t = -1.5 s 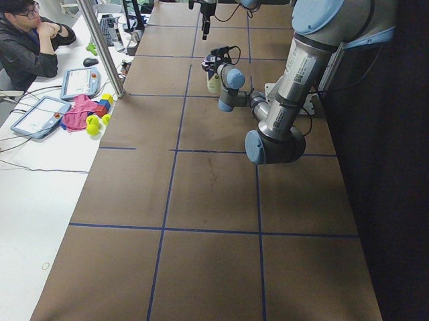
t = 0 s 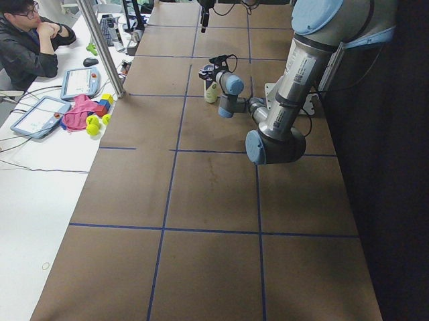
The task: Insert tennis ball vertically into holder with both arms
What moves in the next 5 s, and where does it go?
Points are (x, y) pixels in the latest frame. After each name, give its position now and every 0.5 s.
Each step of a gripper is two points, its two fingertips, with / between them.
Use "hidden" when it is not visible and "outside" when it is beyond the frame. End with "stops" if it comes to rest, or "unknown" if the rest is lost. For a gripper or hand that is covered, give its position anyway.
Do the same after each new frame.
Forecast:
robot's left gripper: (201, 71)/(216, 67) (202, 65)/(217, 60) (202, 54)/(217, 50) (197, 54)/(212, 50) (184, 65)/(199, 62) (159, 90)/(177, 88) (139, 147)/(155, 135) (150, 231)/(159, 209) (180, 245)/(185, 221) (183, 238)/(187, 215) (182, 236)/(187, 213)
robot's right gripper: (204, 34)/(203, 26) (204, 34)/(203, 26) (202, 29)/(200, 22) (198, 13)/(194, 5) outside outside outside outside outside stops

